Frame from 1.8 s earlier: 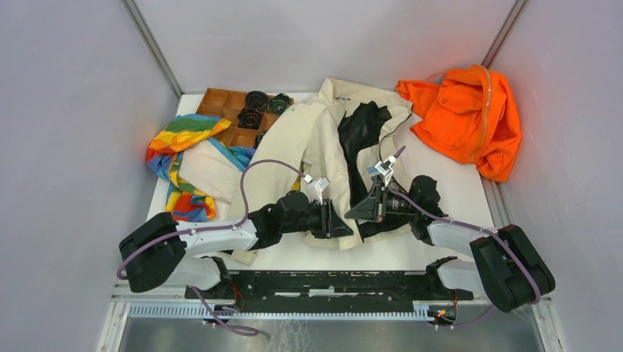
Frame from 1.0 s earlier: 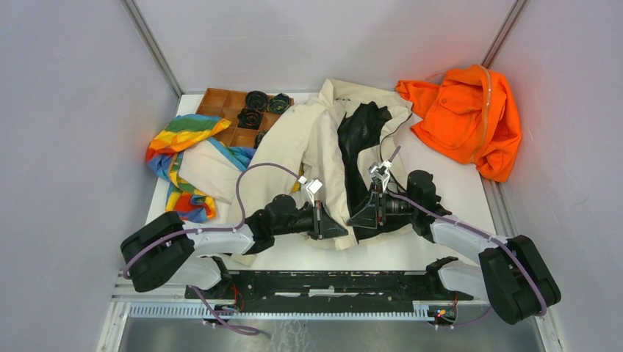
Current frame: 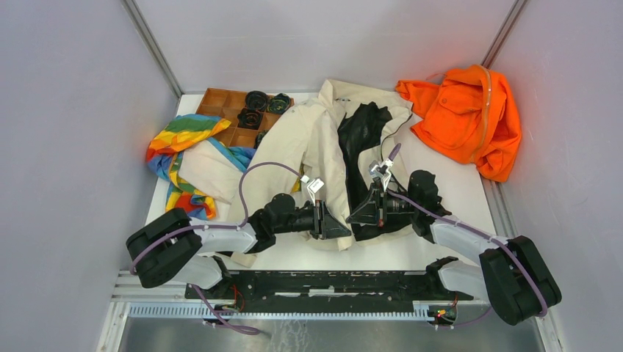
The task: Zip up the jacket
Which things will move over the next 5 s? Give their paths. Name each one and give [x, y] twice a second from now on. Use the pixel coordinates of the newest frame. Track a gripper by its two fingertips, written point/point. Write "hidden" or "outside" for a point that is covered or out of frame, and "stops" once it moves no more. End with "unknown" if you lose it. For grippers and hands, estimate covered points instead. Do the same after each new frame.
robot's left gripper: [348, 231]/[351, 232] [349, 232]/[349, 232] [348, 233]/[348, 233] [347, 231]/[347, 231] [347, 229]/[347, 229] [346, 224]/[346, 224] [346, 218]/[346, 218] [345, 214]/[345, 214] stops
robot's right gripper: [346, 219]/[346, 219] [347, 221]/[347, 220] [349, 225]/[349, 216] [355, 236]/[353, 219] [366, 223]/[367, 199] [383, 202]/[386, 176] [403, 181]/[417, 158] [423, 181]/[439, 163] [426, 202]/[438, 187] [424, 196]/[438, 172] [421, 203]/[431, 179]

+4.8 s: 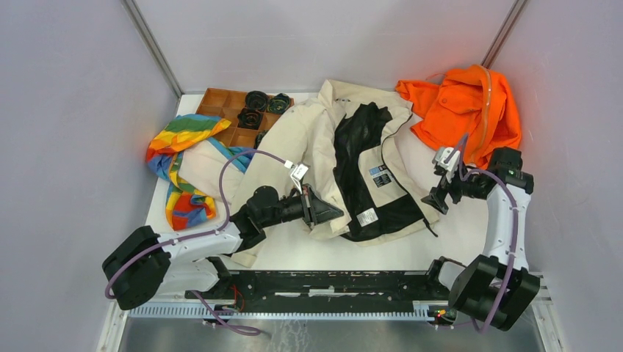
robot's left gripper: [343, 212]/[343, 212] [344, 209]/[344, 209] [346, 208]/[346, 208] [346, 209]/[346, 209] [347, 210]/[347, 210] [347, 210]/[347, 210] [347, 210]/[347, 210] [348, 210]/[348, 210] [348, 203]/[348, 203] [345, 197]/[345, 197] [343, 192]/[343, 192]
robot's right gripper: [422, 198]/[434, 173] [423, 205]/[434, 182] [427, 205]/[441, 187] [431, 207]/[443, 196] [428, 214]/[439, 205] [426, 214]/[434, 207] [427, 216]/[431, 214] [425, 210]/[425, 210] [403, 201]/[403, 201] [387, 194]/[387, 194] [372, 191]/[372, 191]

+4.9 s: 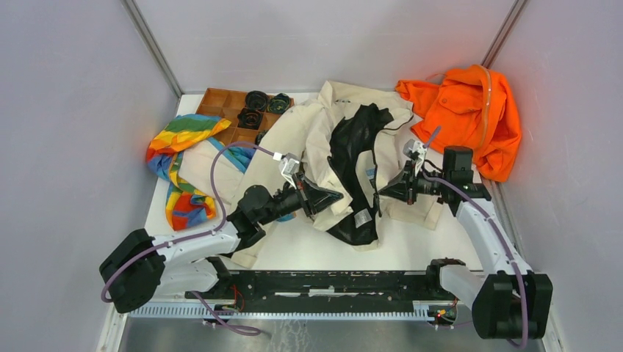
robot's right gripper: [379, 190]/[379, 190] [369, 186]/[369, 186] [362, 186]/[362, 186] [360, 193]/[360, 193] [360, 194]/[360, 194] stops

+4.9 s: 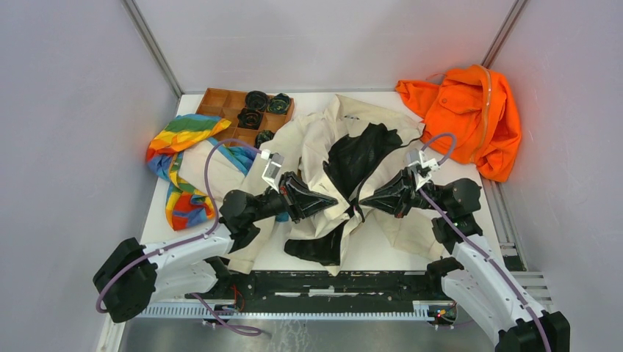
robot's left gripper: [337, 199]/[337, 199] [336, 199]/[336, 199] [336, 193]/[336, 193] [337, 191]/[337, 191] [339, 189]/[339, 189] [334, 198]/[334, 198] [336, 202]/[336, 202] [332, 192]/[332, 192] [343, 184]/[343, 184] [340, 181]/[340, 181] [344, 179]/[344, 179]
robot's right gripper: [360, 199]/[360, 199] [360, 201]/[360, 201] [359, 194]/[359, 194] [360, 195]/[360, 195] [360, 195]/[360, 195] [363, 198]/[363, 198] [360, 201]/[360, 201] [360, 195]/[360, 195] [363, 175]/[363, 175] [371, 174]/[371, 174] [371, 181]/[371, 181]

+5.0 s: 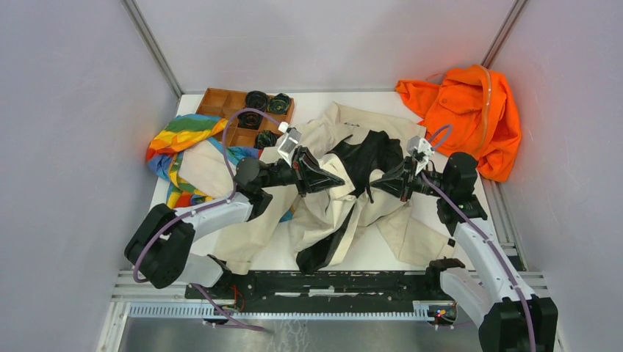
robot's left gripper: [344, 179]/[344, 179] [342, 180]/[342, 180] [344, 185]/[344, 185] [343, 189]/[343, 189] [340, 190]/[340, 190] [340, 193]/[340, 193] [339, 193]/[339, 193] [346, 195]/[346, 195] stops
robot's right gripper: [371, 181]/[371, 181] [371, 190]/[371, 190] [366, 193]/[366, 193] stops

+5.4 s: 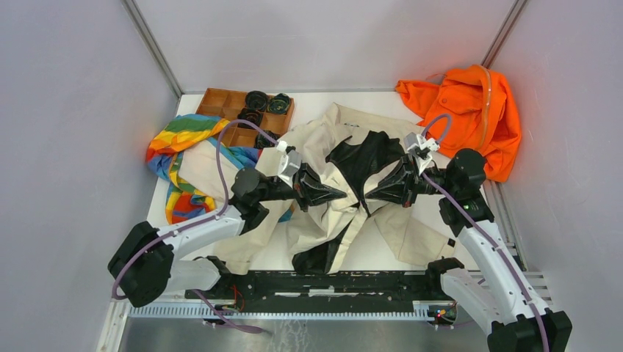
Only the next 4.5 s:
robot's left gripper: [347, 192]/[347, 192] [350, 192]/[350, 192] [350, 193]/[350, 193] [351, 193]/[351, 193] [349, 197]/[349, 197] [350, 200]/[350, 201] [348, 199]/[353, 209] [352, 205]/[354, 208] stops

